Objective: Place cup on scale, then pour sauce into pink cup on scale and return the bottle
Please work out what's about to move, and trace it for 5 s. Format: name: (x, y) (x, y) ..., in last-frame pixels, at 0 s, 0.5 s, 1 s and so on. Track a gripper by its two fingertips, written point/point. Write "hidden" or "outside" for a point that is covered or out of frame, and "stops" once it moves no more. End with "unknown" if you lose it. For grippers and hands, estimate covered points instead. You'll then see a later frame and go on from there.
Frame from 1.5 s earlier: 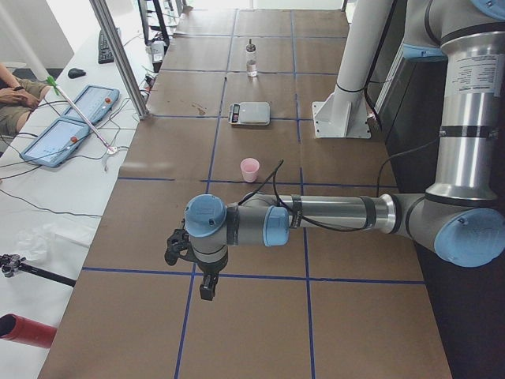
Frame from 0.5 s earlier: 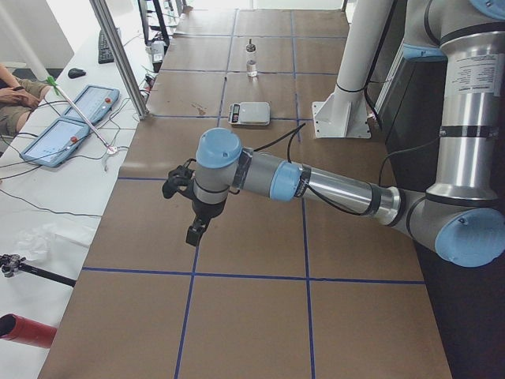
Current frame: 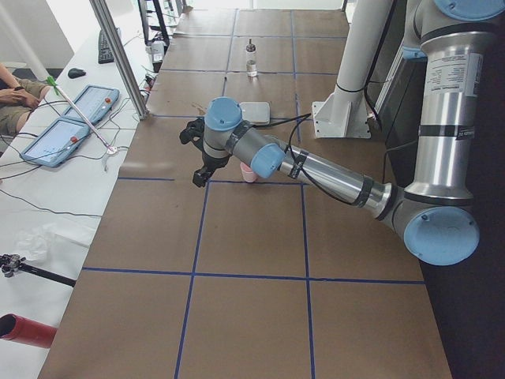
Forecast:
pink cup: (250, 170) (250, 170) (250, 170) (250, 170) (250, 170) (250, 170) (249, 170) (248, 166) (247, 140) (245, 114) (247, 100)
robot's left gripper: (201, 187)/(220, 170) (206, 171)/(220, 153) (221, 177)/(228, 157) (239, 177)/(240, 159) (248, 180)/(247, 163) (251, 182)/(250, 165) (254, 183)/(253, 167) (253, 177)/(253, 175) (249, 161)/(249, 160) (244, 117)/(244, 117) (253, 103)/(253, 102)

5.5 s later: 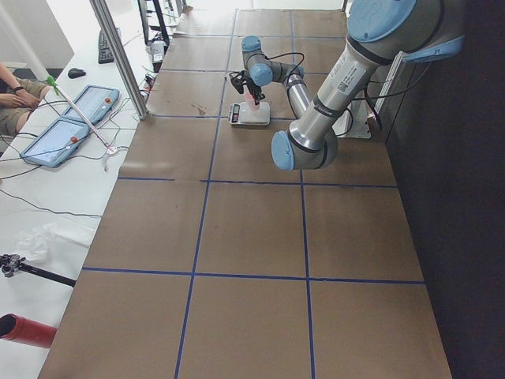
robot's left gripper: (258, 104)/(258, 104) (259, 107)/(258, 106) (262, 103)/(256, 93) (256, 94)/(250, 80) (238, 94)/(233, 79) (218, 110)/(216, 94) (201, 139)/(205, 123) (197, 163)/(205, 146) (198, 169)/(207, 152) stops
robot's right gripper: outside outside outside outside outside (259, 10)/(261, 4) (261, 27)/(262, 20) (261, 44)/(263, 35) (256, 56)/(258, 47) (255, 63)/(256, 53) (253, 65)/(254, 54)

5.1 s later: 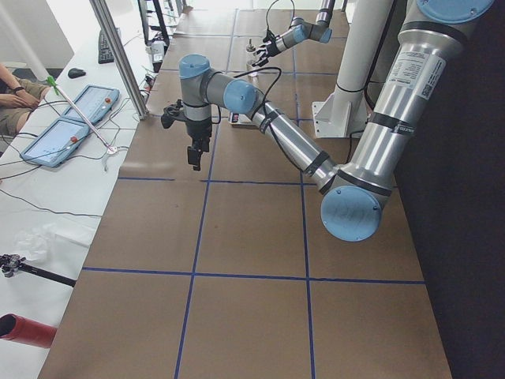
clear glass sauce bottle: (251, 60) (250, 58) (249, 55) (248, 53) (246, 52) (244, 52) (243, 54) (243, 57) (244, 62) (245, 67) (245, 68)
robot's left gripper: (198, 170)/(206, 153) (197, 170)/(206, 153) (198, 169)/(206, 152) (198, 172)/(207, 155) (198, 183)/(209, 166) (197, 194)/(209, 176) (196, 227)/(210, 207) (194, 236)/(209, 215) (194, 237)/(209, 216) (194, 240)/(208, 219) (193, 241)/(207, 220)
robot's right gripper: (253, 65)/(254, 54) (249, 65)/(250, 54) (246, 64)/(247, 56) (245, 59)/(244, 51) (243, 60)/(240, 50) (241, 61)/(237, 49) (240, 61)/(235, 49) (242, 65)/(238, 53) (242, 72)/(239, 61) stops

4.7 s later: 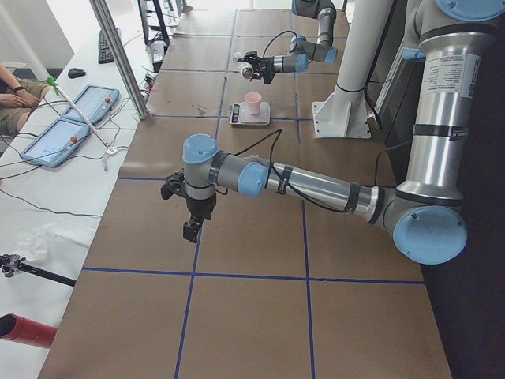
clear glass sauce bottle: (245, 69) (245, 68) (245, 67) (245, 66) (246, 67) (247, 68) (248, 68) (248, 65) (248, 62) (249, 59) (251, 56)
robot's left gripper: (194, 241)/(208, 220) (193, 241)/(207, 220) (193, 241)/(207, 220) (193, 240)/(207, 219) (193, 237)/(207, 216) (192, 237)/(206, 215) (191, 237)/(205, 215) (190, 235)/(204, 214) (187, 235)/(201, 213) (185, 233)/(199, 211) (184, 232)/(198, 210)
robot's right gripper: (241, 70)/(238, 60) (241, 68)/(239, 60) (241, 67)/(239, 59) (241, 66)/(239, 59) (242, 68)/(240, 60) (244, 72)/(241, 62) (245, 74)/(242, 62) (246, 74)/(243, 62) (247, 66)/(245, 54) (248, 62)/(247, 52) (248, 61)/(248, 53)

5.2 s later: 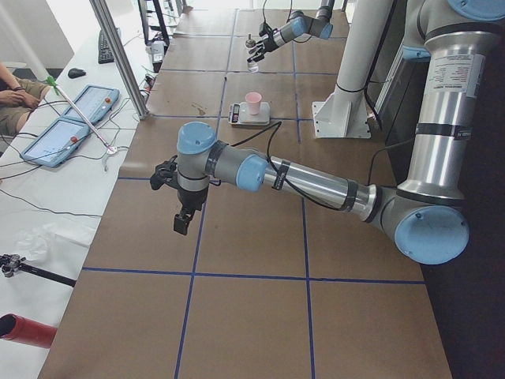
robot's right gripper: (248, 61)/(249, 53) (248, 61)/(250, 53) (247, 65)/(248, 59) (248, 63)/(248, 56) (248, 62)/(249, 55) (248, 63)/(249, 56) (248, 63)/(249, 56) (251, 64)/(252, 54) (262, 62)/(263, 52) (274, 58)/(275, 46) (277, 39)/(276, 26)

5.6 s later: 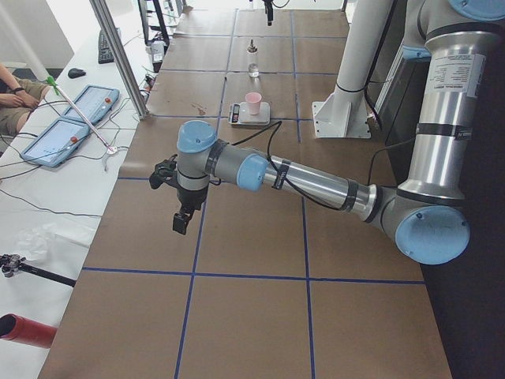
robot's left gripper: (183, 231)/(197, 209) (184, 233)/(198, 211) (190, 240)/(203, 217) (195, 253)/(208, 228) (194, 270)/(206, 244) (197, 281)/(210, 255) (201, 284)/(213, 258) (204, 284)/(215, 257) (205, 279)/(213, 251) stops
robot's right gripper: (263, 17)/(260, 6) outside (248, 1)/outside (251, 6)/outside (252, 8)/(251, 2) (252, 4)/outside stops

